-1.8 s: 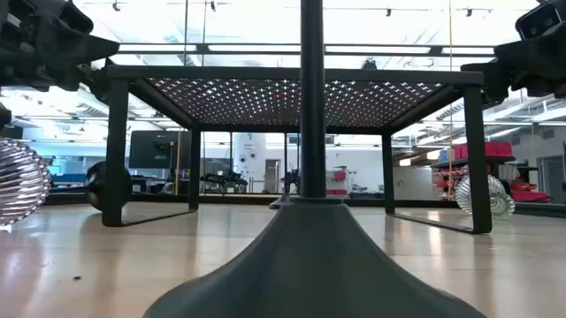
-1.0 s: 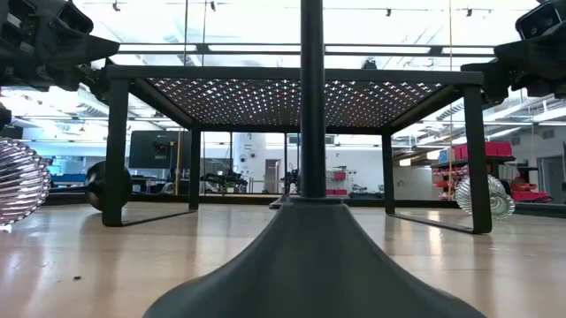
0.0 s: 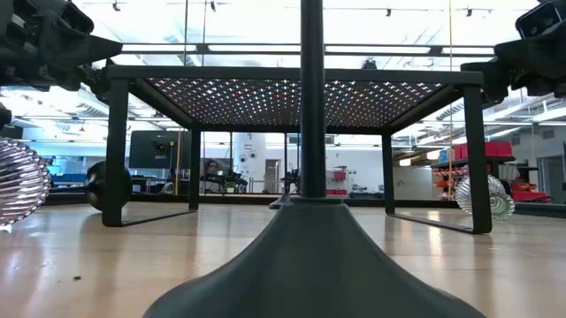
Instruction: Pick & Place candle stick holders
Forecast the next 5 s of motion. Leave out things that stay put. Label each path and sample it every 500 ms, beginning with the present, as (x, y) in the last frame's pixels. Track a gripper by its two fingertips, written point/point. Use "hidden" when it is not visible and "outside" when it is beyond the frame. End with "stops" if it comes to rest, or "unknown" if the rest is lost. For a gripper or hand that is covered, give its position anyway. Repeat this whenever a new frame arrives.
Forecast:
pale green ribbed glass candlestick holder: (486, 197) (486, 197) (486, 197) (486, 197) (486, 197) (486, 197) (486, 197) (486, 197) (486, 197) (489, 198) (488, 174)
robot's right gripper: (490, 54)/(461, 72) (462, 26)/(445, 47) (461, 11)/(442, 41) (413, 21)/(404, 49) (430, 82)/(428, 86) (505, 125)/(506, 125) (516, 131)/(522, 131) (482, 150)/(508, 150) (469, 194)/(506, 199) (478, 212)/(511, 217) (492, 218)/(509, 218)

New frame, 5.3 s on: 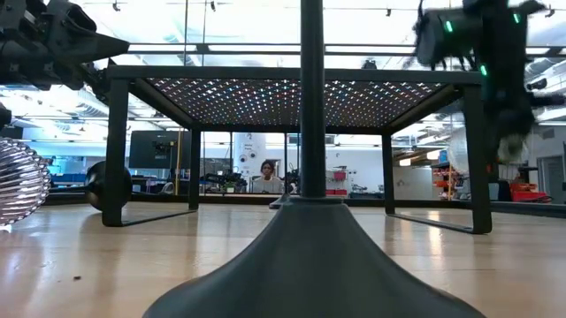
pale green ribbed glass candlestick holder: (484, 149) (433, 54) (405, 46) (377, 39) (349, 31) (347, 25) (345, 20) (342, 14) (340, 17) (338, 20) (337, 20)
robot's left gripper: (150, 71)/(130, 49) (150, 65)/(130, 42) (156, 63)/(137, 41) (197, 39)/(186, 24) (254, 27)/(246, 15) (289, 13)/outside (301, 0)/outside (311, 1)/outside (327, 17)/(317, 11) (325, 30)/(319, 26) (323, 32)/(318, 28)
robot's right gripper: (490, 168)/(503, 166) (440, 67)/(446, 70) (374, 67)/(377, 73) (362, 58)/(364, 65) (363, 46)/(363, 53) (362, 36)/(362, 44) (356, 34)/(356, 42) (350, 30)/(350, 38) (347, 29)/(348, 37) stops

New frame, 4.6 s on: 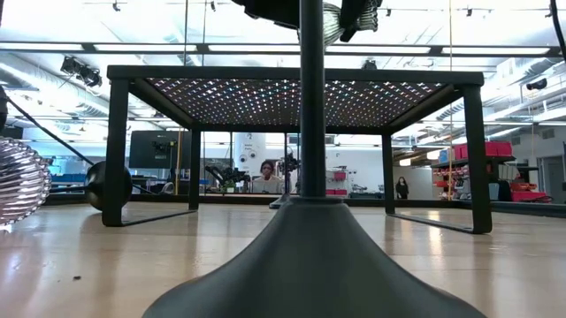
pale green ribbed glass candlestick holder: (338, 20) (336, 20) (329, 24) (321, 28) (246, 49) (222, 42) (198, 35) (184, 31) hidden hidden hidden
pink ribbed glass candlestick holder: hidden hidden hidden hidden hidden hidden hidden (540, 198) (507, 203) (474, 208) (475, 206)
robot's left gripper: (324, 31)/(319, 27) (323, 33)/(318, 28) (317, 41)/(313, 39) (306, 45)/(304, 42) (252, 39)/(251, 35) outside (190, 4)/outside (179, 11)/outside outside outside outside
robot's right gripper: (346, 29)/(346, 36) (344, 28)/(345, 37) (342, 28)/(343, 37) (345, 22)/(346, 32) outside/(383, 4) outside outside outside (316, 6)/(321, 10) outside outside

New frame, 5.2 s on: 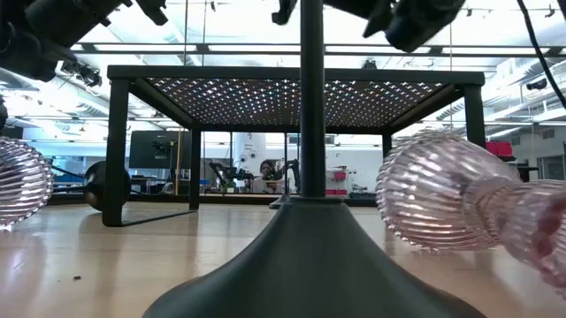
pale green ribbed glass candlestick holder: hidden hidden hidden hidden hidden hidden (219, 4) (249, 26) (286, 53) (298, 57) (299, 58)
pink ribbed glass candlestick holder: (482, 205) (513, 197) (523, 197) (533, 196) (543, 196) (518, 199) (493, 203) (491, 202) (493, 201) (515, 197) (542, 196)
robot's left gripper: outside outside outside outside outside outside outside outside (170, 3)/outside stops
robot's right gripper: outside outside outside outside outside outside outside (220, 27)/(231, 36) (244, 68)/(254, 75) (259, 73)/(269, 81) (256, 83)/(265, 91)

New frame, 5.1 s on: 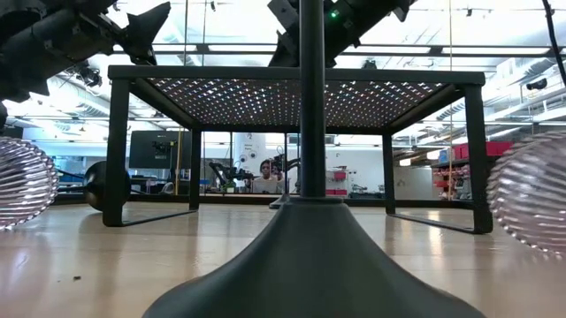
pink ribbed glass candlestick holder: (548, 196) (563, 196) (561, 196) (536, 195) (516, 197) (519, 196) (528, 196) (538, 195) (550, 196) (540, 196) (521, 196)
robot's left gripper: (170, 5)/outside (170, 5)/outside (170, 5)/outside (170, 5)/outside (169, 2)/outside (170, 4)/outside (170, 3)/outside (170, 3)/outside (170, 3)/outside (174, 9)/outside (180, 20)/outside
robot's right gripper: (259, 87)/(269, 95) (260, 89)/(272, 99) (260, 87)/(274, 99) (264, 67)/(278, 81) (272, 46)/(285, 62) outside/(318, 12) outside outside outside/(413, 0) outside outside

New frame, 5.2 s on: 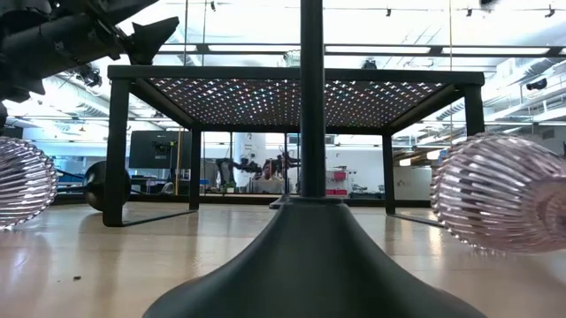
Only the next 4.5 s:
pink ribbed glass candlestick holder: (516, 196) (517, 196) (532, 195) (545, 196) (542, 188) (549, 155) hidden hidden hidden (371, 50)
robot's left gripper: (179, 19)/outside (181, 25)/(169, 0) (182, 25)/(169, 0) (182, 28)/(170, 4) stops
robot's right gripper: outside outside/(505, 101) outside outside outside outside/(548, 110) outside outside outside (381, 37)/(388, 39)

